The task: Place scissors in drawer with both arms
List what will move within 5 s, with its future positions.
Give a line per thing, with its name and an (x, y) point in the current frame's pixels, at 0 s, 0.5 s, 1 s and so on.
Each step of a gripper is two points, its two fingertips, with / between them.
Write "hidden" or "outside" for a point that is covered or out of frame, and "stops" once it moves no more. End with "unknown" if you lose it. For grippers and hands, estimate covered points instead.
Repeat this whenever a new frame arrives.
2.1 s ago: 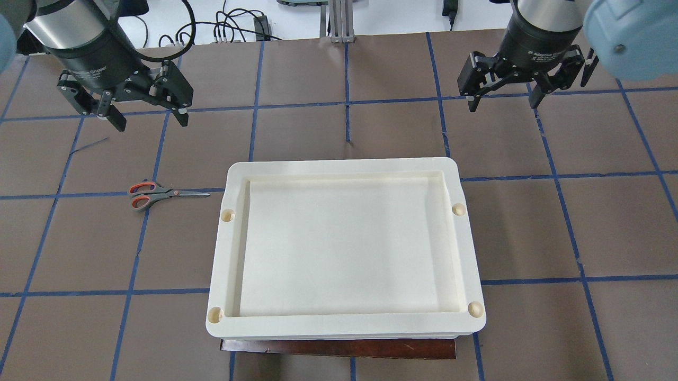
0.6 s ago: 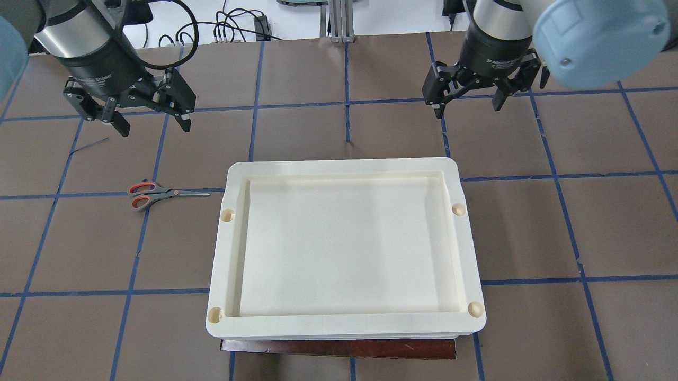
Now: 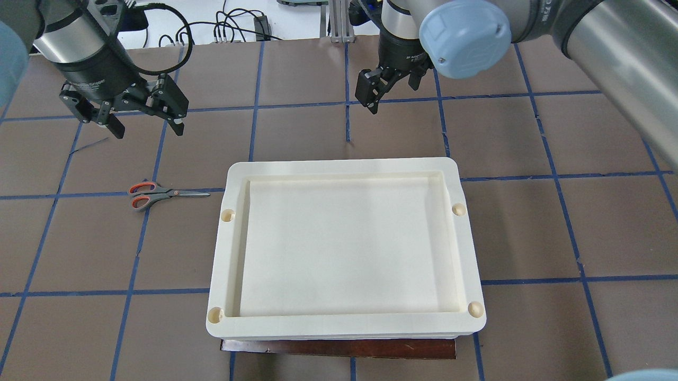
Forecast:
robot's left gripper: (125, 135)/(179, 132) (107, 146)/(155, 149) (108, 152)/(144, 166) (113, 160)/(139, 180) (120, 163)/(139, 187) (130, 166)/(141, 194) (134, 163)/(142, 192) (136, 163)/(143, 192) (149, 169)/(150, 198) (158, 175)/(156, 206) (165, 179)/(160, 211)
robot's right gripper: (373, 110)/(411, 89) (366, 132)/(391, 106) (364, 162)/(382, 138) (367, 181)/(382, 157) (366, 186)/(382, 163) (367, 192)/(382, 169) (368, 194)/(381, 170) (369, 193)/(380, 169) (368, 193)/(379, 168) (368, 187)/(378, 161) (364, 170)/(374, 145)

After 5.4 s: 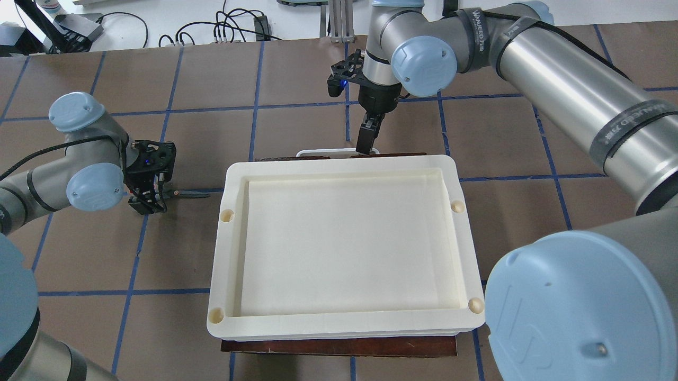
scissors with red and grey handles: (162, 195) (162, 195) (160, 194) (156, 189) (148, 178) (144, 167) (145, 160) (148, 146) (180, 134) (218, 122) (258, 121)
wooden drawer with white handle: (340, 217) (339, 202) (339, 190) (338, 182) (338, 177) stops
robot's left gripper: (166, 180)/(160, 210) (170, 182)/(165, 210) (169, 189)/(167, 202) (165, 184)/(164, 194) (157, 171)/(156, 182) (151, 158)/(151, 169) (153, 153)/(153, 164) (157, 139)/(157, 151) (173, 117)/(175, 128) (211, 103)/(216, 113) (272, 113)/(279, 123)
robot's right gripper: (362, 161)/(373, 136) (360, 146)/(370, 122) (359, 134)/(370, 110) (359, 126)/(370, 103) (358, 121)/(369, 97) (356, 116)/(367, 93) (355, 112)/(366, 89) (357, 101)/(369, 76) (376, 78)/(390, 52) (427, 71)/(450, 45) (463, 77)/(504, 60)

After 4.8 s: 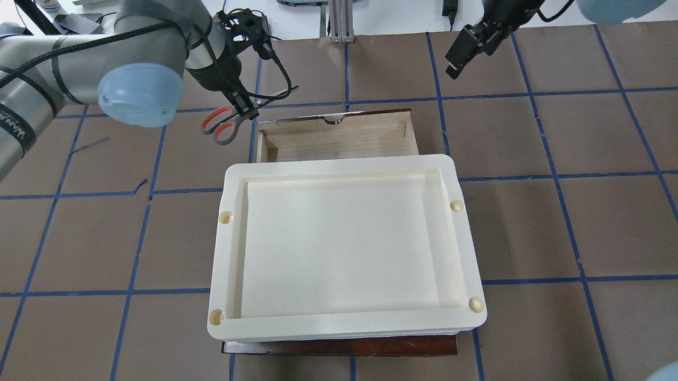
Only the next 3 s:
scissors with red and grey handles: (242, 114) (288, 132) (303, 141) (315, 149) (325, 154) stops
robot's left gripper: (248, 106)/(254, 116) (297, 124)/(302, 135) (316, 137)/(320, 148) (324, 145)/(328, 156) (325, 146)/(329, 161) (310, 118)/(324, 152) (254, 98)/(276, 129)
robot's right gripper: (452, 75)/(486, 54) (474, 84)/(523, 73) (476, 89)/(528, 84) (477, 91)/(531, 89) stops

